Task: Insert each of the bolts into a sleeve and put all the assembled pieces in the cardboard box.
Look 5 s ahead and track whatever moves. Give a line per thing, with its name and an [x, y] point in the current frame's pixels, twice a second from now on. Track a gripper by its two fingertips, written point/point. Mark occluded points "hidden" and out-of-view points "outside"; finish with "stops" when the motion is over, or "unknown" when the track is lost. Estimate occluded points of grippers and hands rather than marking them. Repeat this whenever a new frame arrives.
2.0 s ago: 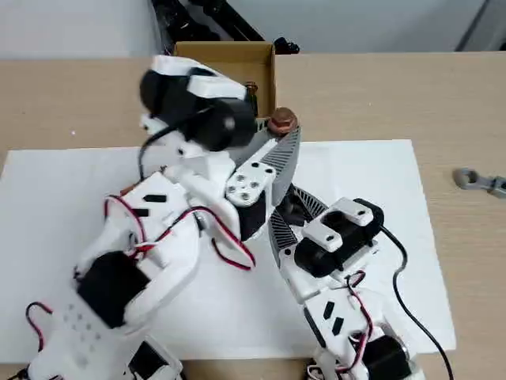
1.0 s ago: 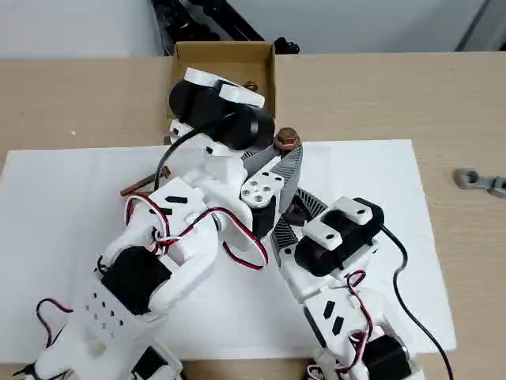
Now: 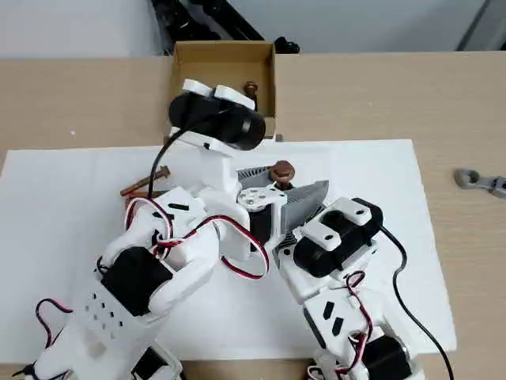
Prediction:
copper flange bolt: [282, 180] [281, 161] [266, 88] [255, 64] hidden hidden hidden [264, 96] stops
black sleeve: [283, 188] [280, 167] [265, 95] [255, 64] hidden hidden hidden [264, 97] stops
bolt with black sleeve: [251, 100] [251, 100] [251, 100] hidden hidden hidden [205, 94] [191, 89] [186, 88] stops
left gripper: [274, 167]/[328, 181] [245, 151]/[296, 164] [176, 146]/[188, 147] [145, 169]/[165, 177] [131, 176]/[152, 185] [119, 181]/[140, 188] [109, 180]/[132, 186] [115, 160]/[135, 169] [132, 154]/[148, 169] [147, 160]/[162, 177] [150, 167]/[163, 186]
right gripper: [271, 201]/[293, 186] [267, 175]/[291, 156] [252, 97]/[276, 86] [242, 61]/[265, 58] [245, 63]/[269, 61] [250, 74]/[275, 71] [259, 90]/[287, 86] [293, 133]/[325, 128] [322, 184]/[353, 179] [322, 224]/[347, 218] [323, 234]/[344, 230]

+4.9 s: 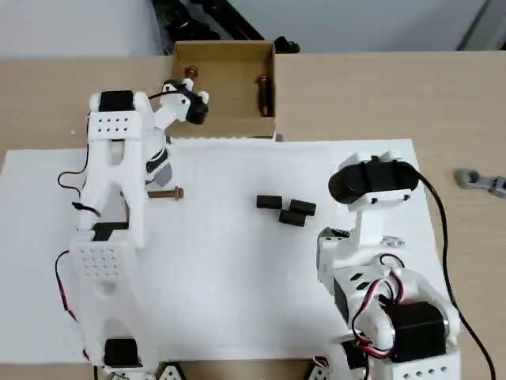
copper flange bolt: [145, 181] hidden hidden hidden [113, 171] [95, 187] [77, 203] stops
copper flange bolt: [156, 194] [156, 198] [156, 202] [157, 205] stops
copper flange bolt: [131, 224] [130, 226] [128, 228] [126, 230] stops
left gripper: [149, 165]/[164, 185] [151, 174]/[162, 191] [142, 174]/[152, 188] [125, 168]/[135, 177] [108, 162]/[119, 167] [86, 180]/[103, 180] [65, 198]/[87, 193] stops
right gripper: [323, 234]/[344, 230] [323, 234]/[344, 230] [315, 220]/[336, 215] [302, 197]/[324, 190] [289, 175]/[311, 165] [277, 186]/[298, 171] [264, 198]/[284, 177] [266, 193]/[283, 171] [265, 193]/[281, 171] [263, 197]/[278, 174] [261, 200]/[276, 178]

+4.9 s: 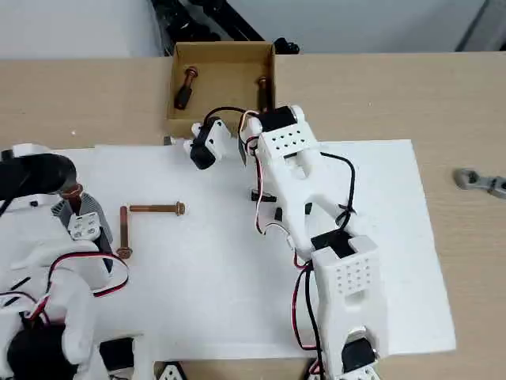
copper flange bolt: [75, 203] [75, 203] [75, 203] [75, 203] [76, 203] [77, 203] [77, 203] [75, 196] [78, 188] [95, 175] [143, 151]
black sleeve: [264, 196] [263, 198] [263, 199] hidden hidden hidden hidden [320, 117] [359, 130] [287, 170] [281, 173]
left gripper: [63, 198]/[85, 193] [63, 198]/[85, 193] [63, 198]/[85, 193] [63, 198]/[85, 193] [65, 199]/[86, 194] [66, 199]/[87, 195] [66, 199]/[88, 196] [63, 193]/[84, 187] [66, 186]/[87, 180] [84, 172]/[105, 167] [133, 142]/[157, 142]
right gripper: [262, 199]/[276, 177] [259, 202]/[274, 179] [260, 204]/[273, 183] [261, 206]/[268, 190] [259, 197]/[267, 181] [257, 188]/[266, 173] [260, 169]/[272, 155] [294, 128]/[320, 120] [338, 133]/[370, 139] [272, 174]/[297, 170] [267, 175]/[291, 167]

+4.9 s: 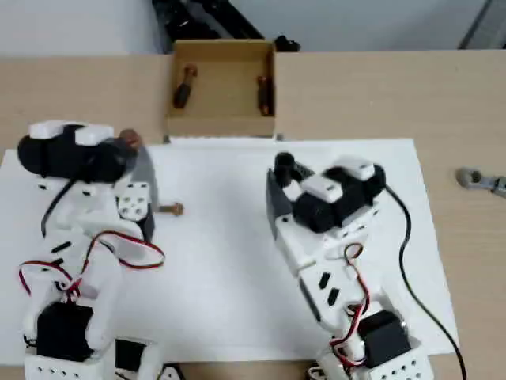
copper flange bolt: [129, 153] [201, 144] [237, 142] [262, 143] [273, 148] [275, 156] [272, 172] [270, 192] [275, 158] [267, 79] [243, 64]
black sleeve: [284, 169] [272, 193] [270, 197] [270, 196] hidden hidden hidden [270, 197] [275, 165] [267, 85] [242, 67]
left gripper: [119, 144]/[142, 143] [188, 133]/[215, 137] [225, 131]/[253, 134] [253, 134]/[279, 137] [263, 142]/[287, 142] [266, 152]/[288, 151] [264, 169]/[284, 167] [237, 180]/[277, 192] [217, 185]/[258, 198] [115, 198]/[157, 202] [107, 212]/[148, 221]
right gripper: [270, 170]/[293, 162] [258, 194]/[281, 183] [257, 200]/[279, 188] [258, 200]/[280, 188] [258, 200]/[280, 188] [258, 200]/[280, 188] [258, 202]/[280, 190] [258, 202]/[280, 191] [262, 164]/[286, 158] [253, 88]/[277, 82] [232, 74]/[252, 70]

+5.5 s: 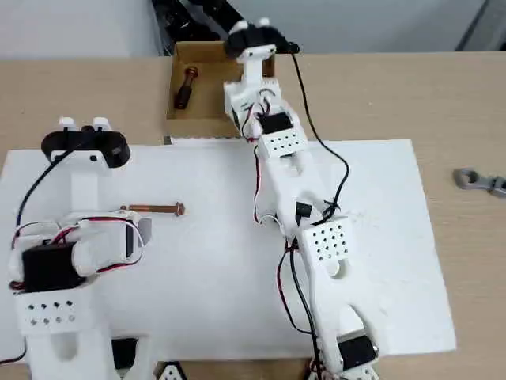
copper flange bolt: [157, 209] [157, 209] [157, 209] [157, 209] [157, 209] [156, 212] hidden hidden hidden [109, 203] [113, 222]
left gripper: [110, 211]/[150, 219] [121, 205]/[150, 220] [131, 199]/[149, 221] [143, 195]/[150, 221] [157, 199]/[161, 227] [163, 207]/[165, 223] [156, 199]/[159, 213] [146, 189]/[151, 202] [119, 179]/[132, 187] [100, 203]/[120, 203] [102, 220]/[122, 219]
right gripper: [236, 93]/[259, 89] [268, 82]/[294, 78] [299, 72]/[328, 67] [327, 69]/[359, 64] [332, 120]/[363, 115] [334, 134]/[364, 129] [320, 164]/[349, 155] [303, 201]/[329, 186] [291, 226]/[312, 206] [286, 229]/[303, 206] [280, 227]/[296, 204]

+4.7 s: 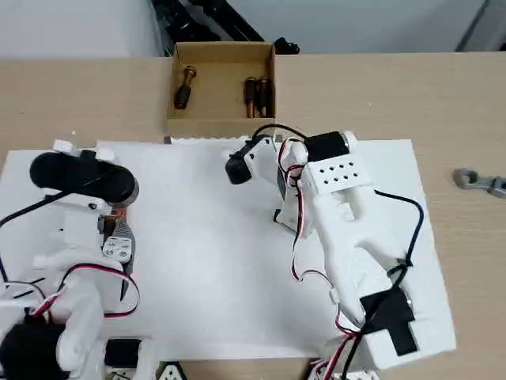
copper flange bolt: [112, 222] [113, 222] [113, 222] [113, 222] [113, 222] [112, 222] [112, 222] [112, 210] [152, 182] [192, 155] [241, 154]
black sleeve: [287, 218] hidden hidden hidden hidden hidden hidden [305, 173] [286, 187] [266, 200] [258, 206]
left gripper: [101, 220]/[122, 219] [103, 220]/[123, 219] [103, 220]/[123, 219] [103, 220]/[123, 219] [103, 220]/[123, 219] [102, 222]/[122, 221] [102, 222]/[122, 221] [103, 211]/[123, 211] [142, 179]/[165, 179] [180, 147]/[207, 148] [231, 142]/[256, 143]
right gripper: [285, 229]/[300, 206] [277, 226]/[293, 203] [279, 226]/[293, 205] [280, 226]/[293, 206] [282, 226]/[293, 208] [282, 222]/[291, 207] [279, 220]/[289, 205] [289, 182]/[315, 174] [271, 192]/[296, 182] [252, 201]/[276, 189] [244, 207]/[266, 192]

